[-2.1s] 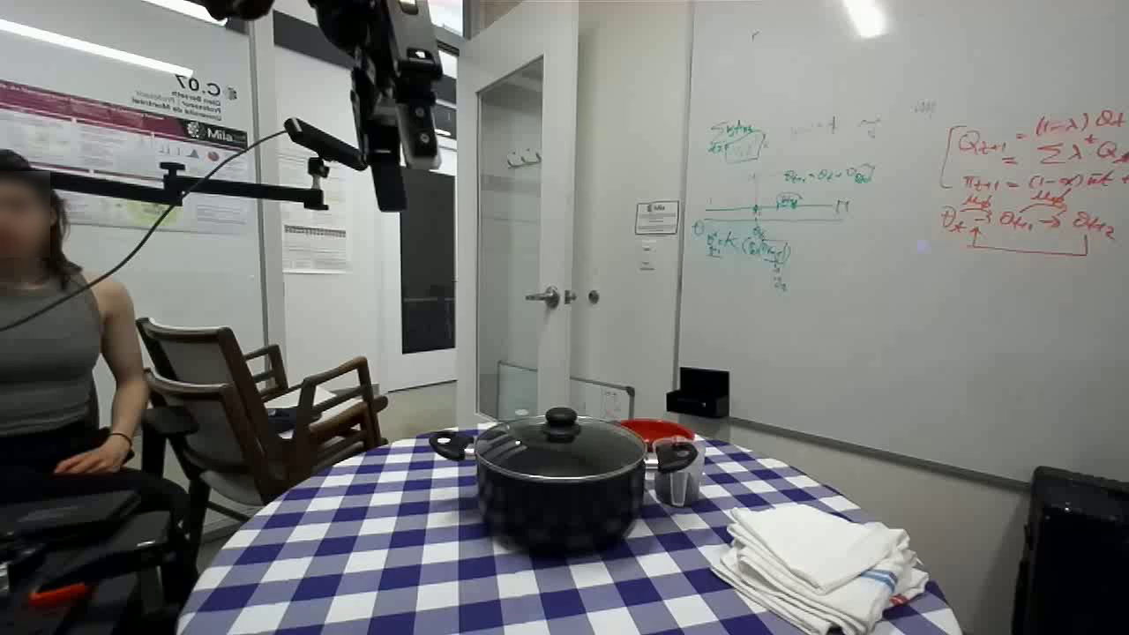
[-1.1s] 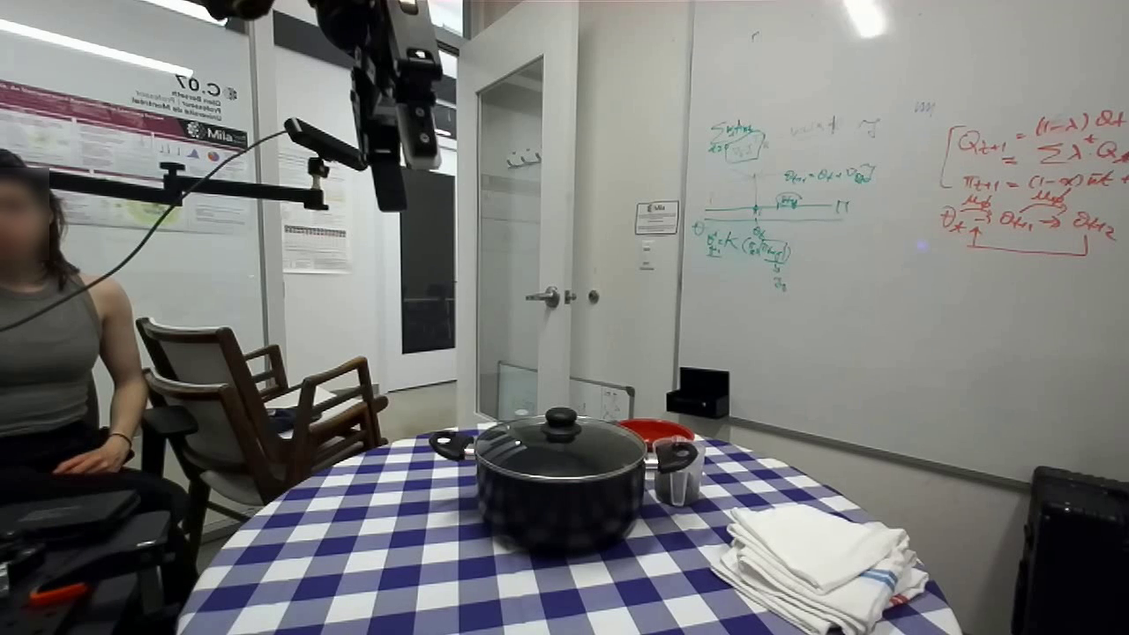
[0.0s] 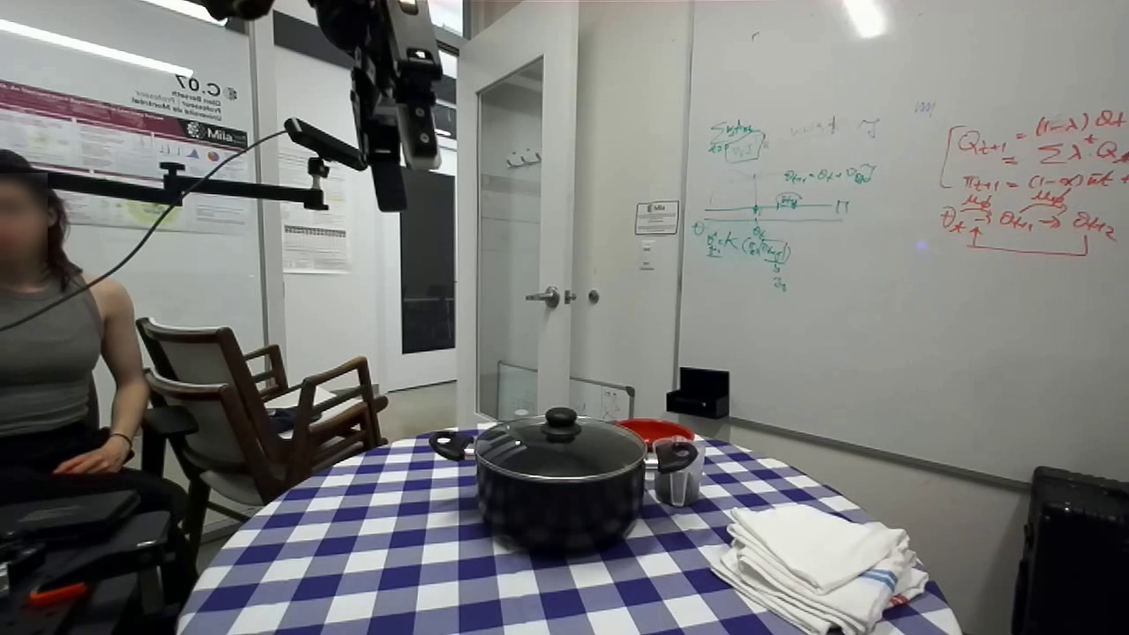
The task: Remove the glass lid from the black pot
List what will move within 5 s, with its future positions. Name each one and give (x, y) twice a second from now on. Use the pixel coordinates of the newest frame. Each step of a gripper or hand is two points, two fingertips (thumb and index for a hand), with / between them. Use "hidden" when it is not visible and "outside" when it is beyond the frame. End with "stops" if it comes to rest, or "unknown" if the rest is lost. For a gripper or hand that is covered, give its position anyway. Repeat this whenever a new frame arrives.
hand on the left: outside outside outside outside outside (81, 319)/(83, 340) (125, 346)/(132, 360) (171, 374)/(184, 382) (209, 401)/(227, 403) (192, 415)/(213, 419) (182, 430)/(203, 434)
hand on the right: (71, 459)/(55, 469) (71, 459)/(55, 469) (71, 459)/(55, 469) (71, 459)/(55, 469) (71, 459)/(55, 469) (71, 459)/(55, 469) (74, 458)/(58, 469) (78, 457)/(62, 469) (80, 456)/(64, 468) (68, 447)/(50, 461) (61, 419)/(46, 436)
gripper: (426, 168)/(398, 211) (426, 168)/(398, 211) (426, 168)/(398, 211) (426, 168)/(398, 211) (426, 168)/(398, 211) (437, 180)/(406, 220) (552, 239)/(497, 263) (596, 270)/(543, 279) (603, 314)/(554, 312) (587, 340)/(541, 332) (579, 367)/(534, 356)

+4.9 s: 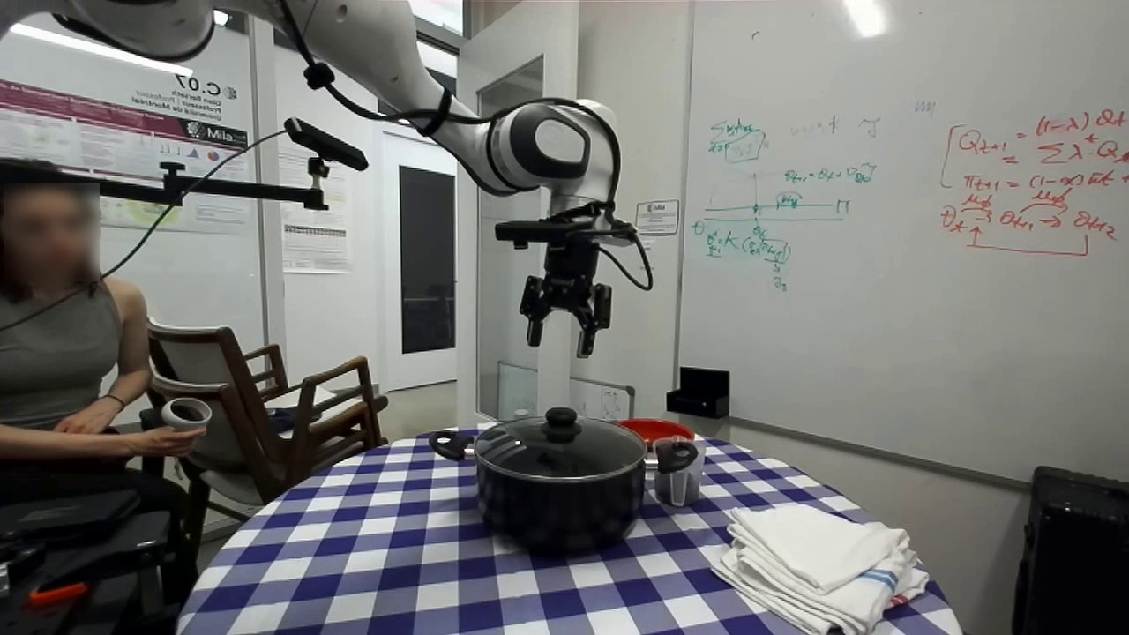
glass lid with black knob: (559, 446) (559, 446) (559, 446) (559, 446) (559, 446) (559, 446) (559, 446) (559, 446) (559, 446) (559, 445) (568, 424)
hand on the left: (185, 427)/(206, 430) (173, 440)/(193, 442) (169, 447)/(188, 448) (168, 452)/(187, 450) (168, 455)/(187, 453) (170, 459)/(189, 457) (171, 462)/(192, 460) (171, 462)/(192, 460) (171, 455)/(192, 454) (170, 436)/(191, 438) (157, 396)/(180, 397)
gripper: (582, 361)/(536, 351) (575, 383)/(532, 369) (563, 397)/(526, 379) (560, 409)/(526, 389) (577, 413)/(546, 397) (574, 422)/(544, 408) (572, 428)/(542, 413) (574, 426)/(544, 412) (567, 428)/(551, 421) (567, 428)/(551, 421) (570, 419)/(552, 411)

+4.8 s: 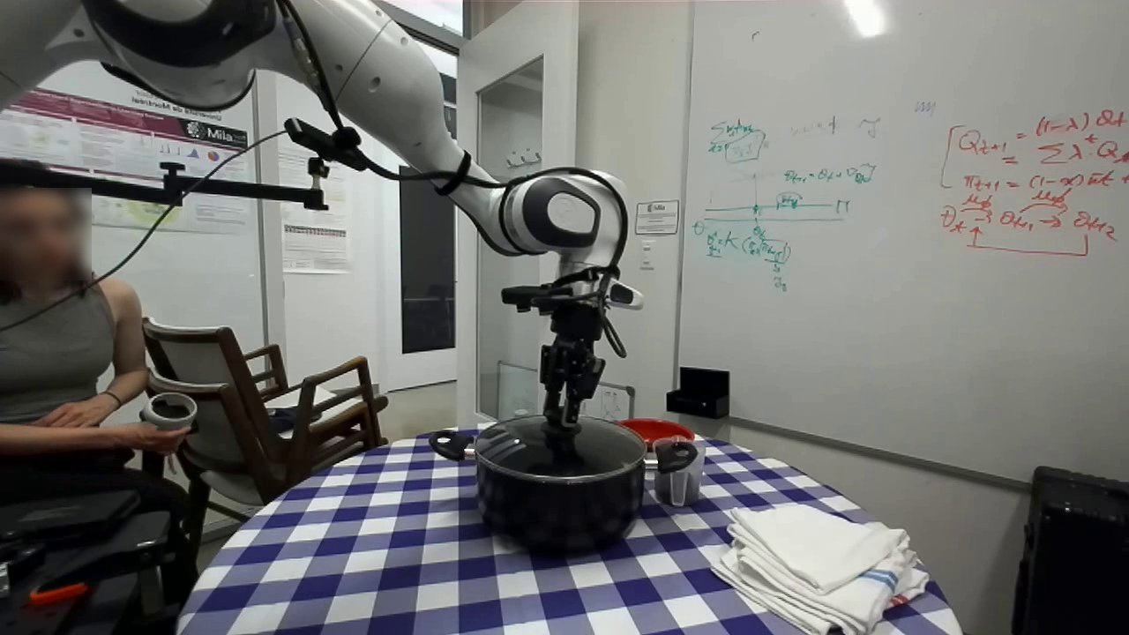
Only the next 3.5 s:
glass lid with black knob: (559, 444) (582, 392) (630, 317) (595, 420) (560, 522) (532, 605) (523, 618) (516, 627)
hand on the left: (169, 425)/(191, 429) (136, 358)/(160, 355) (64, 349)/(72, 363) (44, 397)/(55, 409) (24, 445)/(37, 455) (9, 483)/(23, 492) outside (3, 482)/(12, 492)
gripper: (567, 428)/(551, 420) (591, 370)/(570, 360) (635, 292)/(609, 289) (626, 378)/(600, 374) (557, 530)/(545, 512) (529, 586)/(525, 559) (516, 622)/(516, 588) outside/(509, 608)

